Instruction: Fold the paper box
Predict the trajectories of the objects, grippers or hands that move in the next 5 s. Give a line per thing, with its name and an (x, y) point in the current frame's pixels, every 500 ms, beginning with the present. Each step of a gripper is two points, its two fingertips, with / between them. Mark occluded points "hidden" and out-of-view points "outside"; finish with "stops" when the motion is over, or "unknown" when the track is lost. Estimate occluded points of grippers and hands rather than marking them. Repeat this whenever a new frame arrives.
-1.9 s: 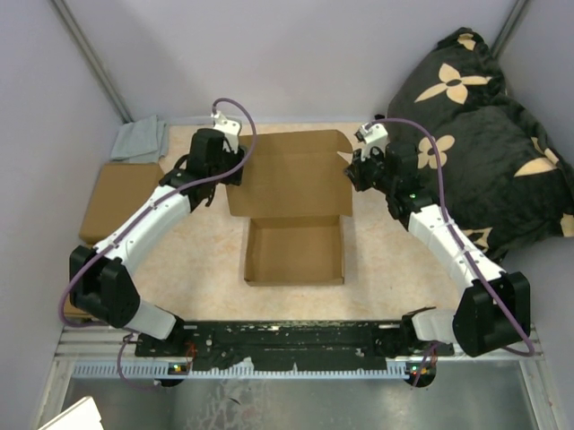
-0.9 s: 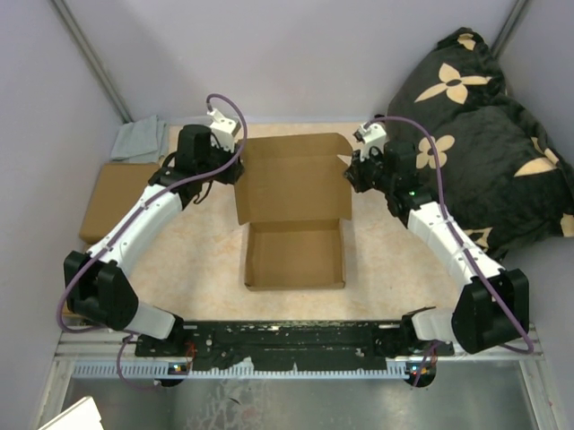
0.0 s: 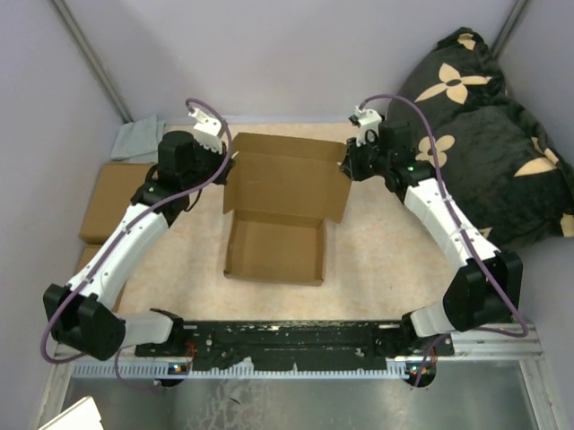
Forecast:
brown cardboard box: (283, 205) (281, 201) (280, 196) (283, 181) (287, 194) (280, 213) (276, 224) (277, 230) (279, 231) (278, 230) (274, 234)
robot's left gripper: (234, 162)/(234, 162) (234, 161)/(234, 161) (236, 156)/(236, 156) (234, 141)/(234, 141) (239, 159)/(239, 159) (237, 175)/(237, 175) (231, 191)/(231, 191) (231, 205)/(232, 205) (232, 208)/(233, 208) (230, 210)/(231, 210) (229, 220)/(233, 220)
robot's right gripper: (340, 167)/(343, 166) (336, 177)/(340, 176) (334, 171)/(334, 171) (336, 148)/(337, 148) (334, 164)/(335, 164) (330, 183)/(331, 183) (325, 193)/(326, 193) (326, 202)/(327, 201) (325, 200)/(327, 200) (322, 198)/(323, 198) (318, 211)/(323, 211)

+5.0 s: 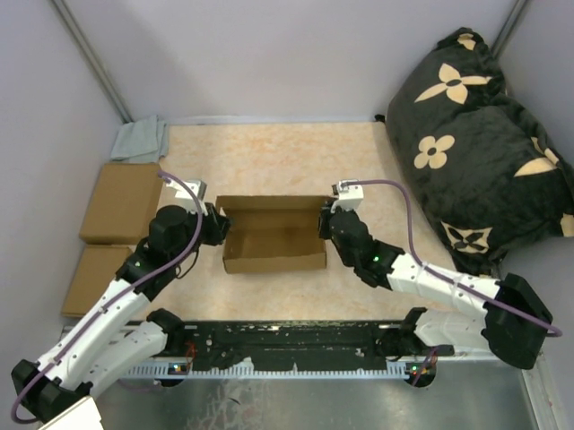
brown cardboard box: (274, 233) (269, 247) (268, 249) (278, 234) (289, 222) (293, 232) (297, 233) (298, 233) (293, 233) (289, 228) (287, 216)
robot's left gripper: (229, 219)/(233, 220) (216, 245)/(226, 246) (203, 248)/(211, 249) (220, 249)/(227, 249) (240, 206)/(248, 209) (245, 181)/(258, 184) (221, 205)/(236, 201) (229, 212)/(241, 208) (240, 190)/(240, 190) (239, 179)/(239, 179) (239, 169)/(239, 169)
robot's right gripper: (319, 211)/(323, 210) (320, 247)/(332, 244) (343, 253)/(355, 251) (324, 262)/(336, 260) (313, 269)/(324, 266) (302, 257)/(316, 256) (326, 178)/(347, 179) (325, 200)/(345, 198) (329, 201)/(349, 199) (337, 179)/(357, 177) (342, 189)/(344, 188)

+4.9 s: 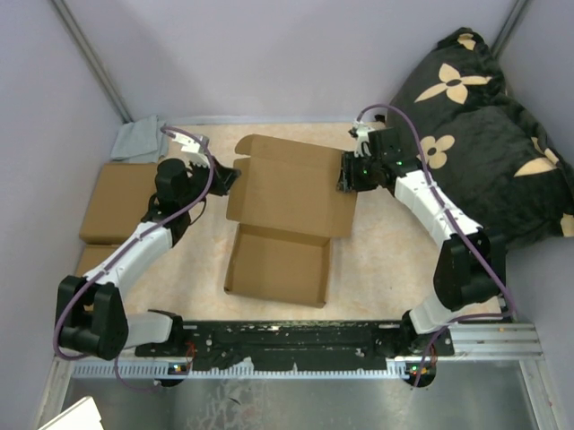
brown cardboard box: (286, 218) (291, 207) (296, 197) (300, 191) (296, 194) (292, 196) (291, 196) (289, 197) (290, 193) (293, 187) (299, 191)
robot's left gripper: (239, 171)/(239, 171) (232, 166)/(240, 167) (217, 157)/(228, 159) (218, 155)/(225, 157) (237, 165)/(246, 170) (234, 165)/(243, 168) (237, 169)/(237, 169) (237, 168)/(237, 168) (241, 167)/(241, 167) (246, 152)/(246, 152) (255, 164)/(255, 164)
robot's right gripper: (338, 187)/(350, 186) (347, 184)/(347, 183) (341, 157)/(341, 157) (347, 157)/(348, 157) (343, 160)/(343, 159) (341, 165)/(341, 165) (338, 168)/(340, 167) (335, 164)/(341, 162) (336, 163)/(336, 162) (343, 153)/(343, 153) (346, 161)/(346, 161)

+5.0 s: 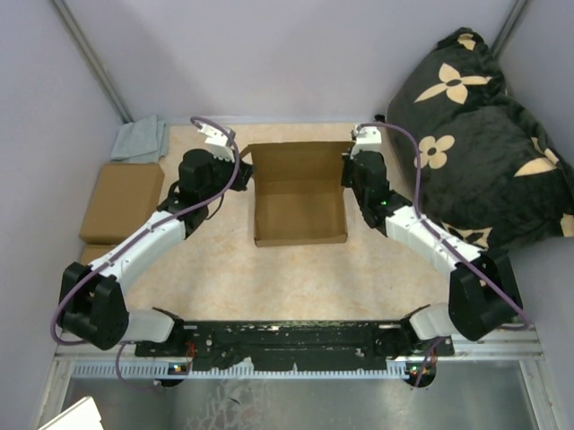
brown cardboard box: (300, 193) (297, 216) (297, 218) (297, 223) (297, 223) (299, 223) (300, 213) (296, 205) stops
robot's left gripper: (255, 167)/(255, 167) (249, 196)/(254, 197) (227, 230)/(237, 229) (220, 232)/(230, 230) (238, 221)/(250, 220) (249, 226)/(260, 226) (254, 212)/(265, 212) (243, 197)/(258, 195) (228, 214)/(244, 211) (237, 225)/(253, 219) (239, 227)/(256, 224)
robot's right gripper: (346, 163)/(346, 163) (338, 192)/(345, 191) (345, 242)/(358, 240) (345, 242)/(363, 241) (336, 220)/(358, 220) (329, 222)/(350, 222) (322, 211)/(343, 211) (317, 189)/(340, 188) (327, 209)/(354, 209) (328, 225)/(356, 227) (322, 226)/(350, 226)

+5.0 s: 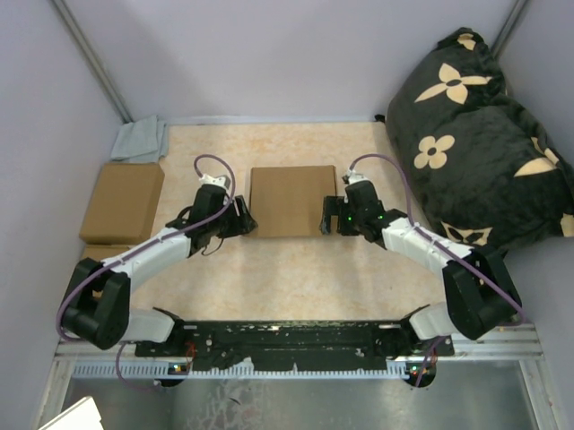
robot's left gripper: (240, 228)/(256, 224) (245, 232)/(260, 230) (249, 232)/(263, 230) (249, 231)/(263, 229) (250, 231)/(263, 229) (250, 232)/(263, 230) (250, 235)/(263, 233) (248, 241)/(260, 239) (251, 231)/(251, 231) (259, 250)/(259, 250) (261, 244)/(261, 244)
robot's right gripper: (321, 226)/(349, 226) (316, 229)/(344, 228) (313, 229)/(340, 227) (314, 230)/(340, 228) (314, 230)/(340, 227) (314, 230)/(340, 227) (314, 231)/(340, 229) (315, 234)/(339, 232) (326, 221)/(342, 219) (294, 148)/(294, 148) (281, 178)/(282, 178)

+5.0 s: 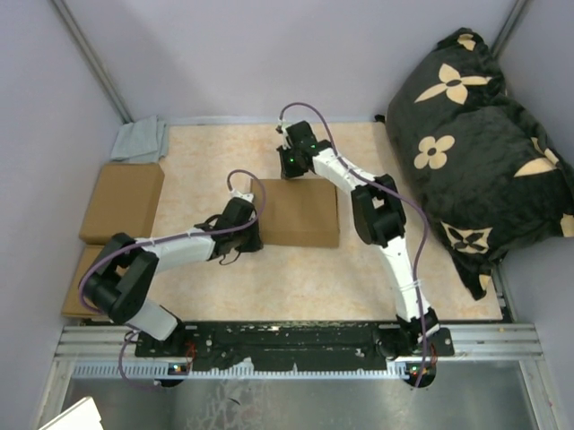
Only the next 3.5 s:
brown cardboard box: (295, 212) (291, 213) (300, 211) (296, 212) (291, 228) (293, 219) stops
robot's left gripper: (261, 244)/(261, 244) (266, 237)/(266, 237) (287, 254)/(289, 254) (324, 267)/(325, 268) (344, 247)/(346, 247) (326, 239)/(328, 240) (290, 220)/(313, 226) (211, 229)/(243, 235)
robot's right gripper: (281, 179)/(282, 178) (271, 190)/(273, 189) (298, 187)/(300, 186) (342, 181)/(344, 181) (325, 195)/(328, 195) (332, 199)/(335, 199) (345, 189)/(377, 191) (363, 224)/(396, 229)

